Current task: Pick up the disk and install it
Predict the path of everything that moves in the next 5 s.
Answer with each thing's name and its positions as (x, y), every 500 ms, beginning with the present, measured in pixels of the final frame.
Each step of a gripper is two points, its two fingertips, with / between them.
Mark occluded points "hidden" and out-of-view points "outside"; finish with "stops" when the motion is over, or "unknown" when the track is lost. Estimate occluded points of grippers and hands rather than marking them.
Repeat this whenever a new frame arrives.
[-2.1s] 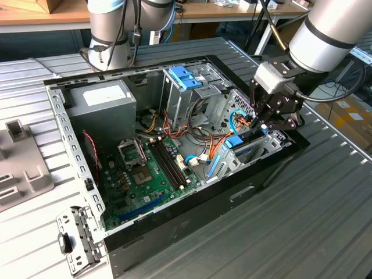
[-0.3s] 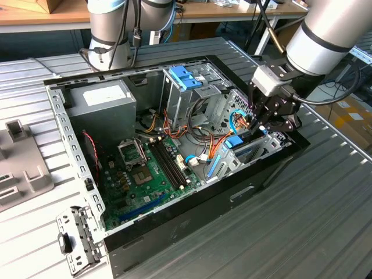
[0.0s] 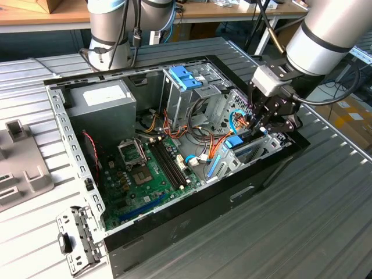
gripper: (255, 126)/(257, 129) (254, 124)/(259, 129) (257, 120)/(261, 125) (257, 121)/(259, 123) (259, 122)/(259, 123) (258, 124)/(259, 125) (258, 125)/(258, 125) (261, 122)/(261, 122) (264, 119)/(264, 119) (267, 117)/(267, 117) (270, 114)/(270, 115)

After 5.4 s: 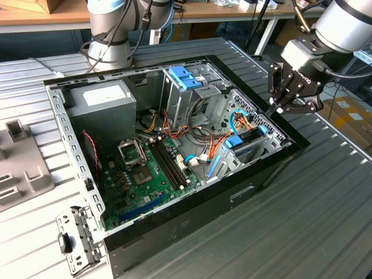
gripper: (273, 112)/(273, 112) (275, 109)/(276, 109) (276, 108)/(276, 109) (276, 108)/(276, 109) (276, 108)/(276, 109) (273, 110)/(273, 110) (273, 110)/(273, 110) (269, 105)/(277, 114) (269, 105)/(277, 114) (268, 105)/(276, 114) (263, 107)/(271, 116)

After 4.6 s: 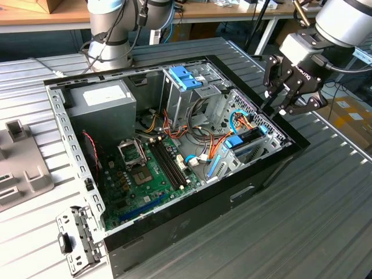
gripper: (268, 105)/(276, 114) (262, 107)/(270, 116) (258, 109)/(266, 118) (256, 111)/(264, 120) (254, 113)/(262, 122) (254, 113)/(262, 122) (256, 116)/(259, 120) stops

